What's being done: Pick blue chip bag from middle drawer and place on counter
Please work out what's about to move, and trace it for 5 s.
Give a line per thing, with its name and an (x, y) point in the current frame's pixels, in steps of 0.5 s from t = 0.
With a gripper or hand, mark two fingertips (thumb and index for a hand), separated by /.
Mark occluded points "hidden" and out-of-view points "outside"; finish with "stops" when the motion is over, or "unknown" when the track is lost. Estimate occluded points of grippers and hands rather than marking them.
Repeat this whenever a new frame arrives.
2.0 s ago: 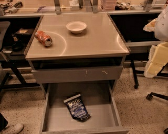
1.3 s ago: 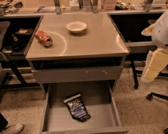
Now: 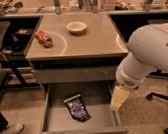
robot gripper: (113, 109)/(120, 70) (101, 119)/(109, 82) (90, 125)/(100, 89) (82, 126)/(93, 93) (76, 124)/(89, 94) (70, 121)/(85, 95) (68, 121)/(83, 95) (64, 119)/(80, 95) (62, 116)/(79, 94) (63, 115)/(79, 94) (65, 114)/(81, 95)
human hand: outside outside outside outside outside outside outside (1, 107)/(9, 102) (0, 109)/(4, 105) outside outside

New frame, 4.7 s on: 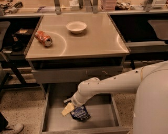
blue chip bag: (77, 108) (77, 108) (77, 108) (77, 108) (77, 108) (77, 108) (75, 110) (73, 111) (72, 112) (71, 112) (73, 109)
robot gripper: (63, 115)/(80, 94) (66, 114)/(82, 96) (70, 113)/(85, 97) (67, 116)/(83, 99) (65, 119)/(80, 102) (65, 119)/(78, 104) (68, 117)/(76, 107) (70, 116)/(75, 110) (70, 116)/(74, 111) (70, 115)/(73, 111) (72, 112)/(76, 108)
human hand: outside outside (0, 116)/(3, 114) (1, 119)/(6, 115) (1, 121)/(10, 115) (0, 120)/(2, 116) outside outside outside outside outside

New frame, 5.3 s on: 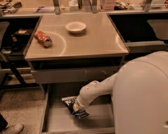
blue chip bag: (75, 107) (82, 104) (88, 101) (93, 97) (99, 92) (104, 85) (112, 75) (115, 61) (110, 56) (100, 47) (90, 37)
robot gripper: (75, 110)/(78, 106) (82, 108)/(85, 104) (88, 105)/(92, 101) (92, 101)/(95, 97) (97, 96)/(101, 92) (103, 90)/(107, 86) (110, 80)/(114, 76) (113, 67)/(118, 62) (109, 62)/(113, 57) (99, 51)/(104, 47) (90, 41)/(94, 37)

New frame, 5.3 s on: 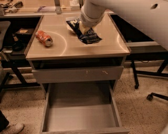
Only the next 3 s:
blue chip bag: (83, 31) (78, 32) (76, 37) (77, 39) (78, 41) (76, 42) (75, 42)
robot gripper: (83, 34)/(88, 30) (78, 36)/(82, 32) (76, 39)/(80, 36) (77, 42)/(81, 38) (77, 44)/(81, 40) (75, 46)/(85, 40) (66, 47)/(93, 35)
human hand: outside (1, 64)/(6, 63) (3, 71)/(9, 69) outside outside outside outside

